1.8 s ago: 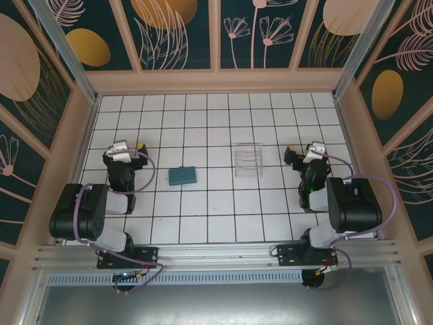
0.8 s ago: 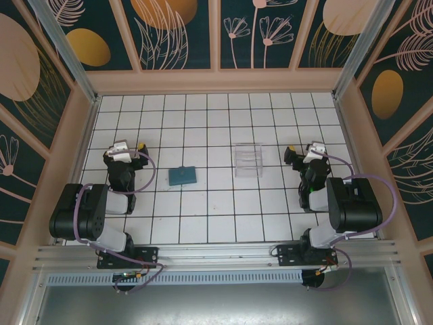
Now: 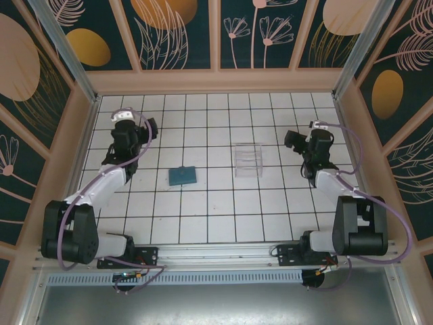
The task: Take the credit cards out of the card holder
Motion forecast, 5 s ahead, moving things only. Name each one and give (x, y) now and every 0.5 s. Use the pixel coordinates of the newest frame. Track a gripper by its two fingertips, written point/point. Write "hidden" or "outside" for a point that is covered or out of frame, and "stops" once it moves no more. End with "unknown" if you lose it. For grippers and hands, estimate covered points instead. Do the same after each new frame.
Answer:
teal card holder: (182, 176) (182, 176) (182, 176) (187, 177) (192, 179) (192, 179) (195, 186) (201, 195) (207, 201) stops
robot's left gripper: (118, 131)/(140, 121) (151, 159)/(171, 155) (165, 165)/(184, 163) (168, 176)/(188, 175) (172, 185)/(190, 184) (172, 165)/(191, 164) (177, 171)/(192, 170) (185, 185)/(199, 183) (186, 185)/(202, 182) (191, 172)/(204, 182) (197, 171)/(200, 184)
robot's right gripper: (292, 134)/(314, 139) (257, 154)/(276, 155) (229, 160)/(248, 159) (221, 166)/(240, 164) (218, 170)/(237, 168) (218, 171)/(236, 169) stops

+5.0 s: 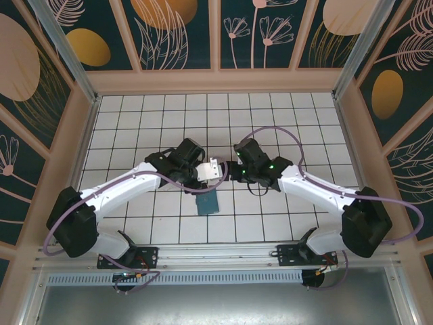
teal card holder: (207, 201) (207, 201) (207, 201) (207, 201) (207, 201) (207, 201) (209, 201) (212, 199) (216, 198) stops
robot's left gripper: (197, 172)/(200, 184) (196, 184)/(198, 195) (195, 191)/(197, 201) (198, 190)/(200, 198) (198, 189)/(200, 199) (199, 193)/(200, 197) (203, 193)/(203, 195) (208, 193)/(208, 194) (210, 192)/(210, 192) (213, 185)/(213, 185) (209, 185)/(209, 185)
robot's right gripper: (220, 173)/(238, 172) (240, 172)/(258, 174) (254, 169)/(272, 173) (254, 170)/(272, 175) (253, 170)/(272, 175) (250, 172)/(268, 176) (235, 179)/(252, 182) (224, 186)/(235, 188) (222, 191)/(228, 192) (225, 194)/(228, 195) (228, 191)/(235, 193)

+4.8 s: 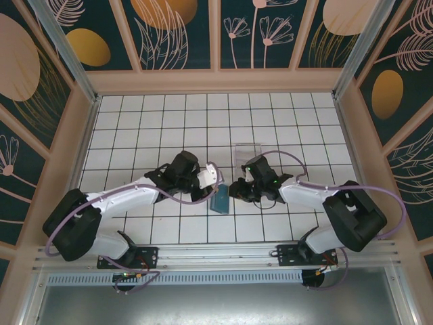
robot's left gripper: (211, 185)/(211, 186) (210, 183)/(210, 183) (208, 185)/(208, 185) (207, 182)/(207, 183) (207, 180)/(208, 180) (203, 177)/(204, 178) (196, 182)/(197, 182) (190, 182)/(199, 186) (200, 174)/(208, 175) (210, 184)/(213, 183) (206, 191)/(208, 191)
robot's right gripper: (229, 194)/(233, 195) (225, 190)/(236, 193) (217, 192)/(231, 194) (216, 190)/(231, 193) (220, 190)/(228, 192) (225, 192)/(225, 192) (227, 193)/(227, 193) (230, 197)/(231, 197) (234, 199)/(238, 199) (238, 194)/(245, 195) (234, 191)/(242, 193)

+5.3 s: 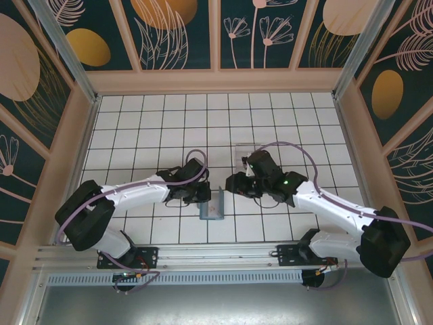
robot's left gripper: (200, 193)/(202, 193) (194, 200)/(194, 200) (194, 201)/(194, 201) (194, 201)/(194, 201) (194, 201)/(194, 201) (194, 201)/(194, 201) (193, 201)/(193, 201) (192, 200)/(192, 200) (199, 191)/(200, 191) (196, 193)/(197, 193) (200, 195)/(202, 195)
robot's right gripper: (225, 186)/(232, 188) (206, 190)/(212, 191) (203, 193)/(210, 194) (211, 197)/(219, 197) (207, 198)/(223, 198) (211, 201)/(226, 201) (225, 200)/(239, 199) (238, 208)/(250, 207) (240, 206)/(247, 205) (240, 205)/(241, 205) (230, 206)/(236, 207)

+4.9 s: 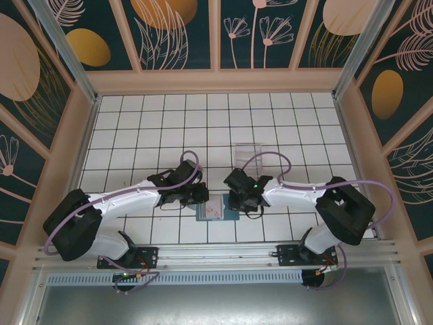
pale pink credit card: (214, 207) (213, 207) (212, 207) (212, 207) (212, 206) (214, 206) (220, 205) (227, 198) (232, 186) (238, 175) (249, 169)
robot's right gripper: (232, 206)/(237, 206) (223, 205)/(229, 206) (218, 206)/(223, 208) (216, 206)/(220, 207) (217, 206)/(219, 207) (219, 205)/(219, 205) (225, 204)/(225, 204) (231, 199)/(231, 199) (233, 184)/(233, 184) (238, 172)/(238, 172) (245, 165)/(245, 165)

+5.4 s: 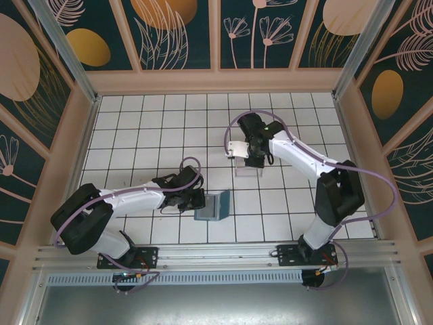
robot's left gripper: (195, 200)/(196, 200) (195, 200)/(196, 200) (195, 200)/(196, 200) (195, 199)/(196, 199) (194, 199)/(195, 199) (194, 194)/(195, 194) (190, 191)/(191, 191) (182, 193)/(183, 193) (180, 195)/(181, 195) stops
robot's right gripper: (249, 159)/(249, 159) (250, 163)/(250, 163) (249, 167)/(248, 164) (249, 164)/(249, 160) (250, 154)/(250, 150) (235, 145)/(238, 141) (218, 178)/(221, 178) (202, 191)/(206, 192) (195, 202)/(201, 203) (197, 204)/(202, 204) (201, 204)/(207, 204)

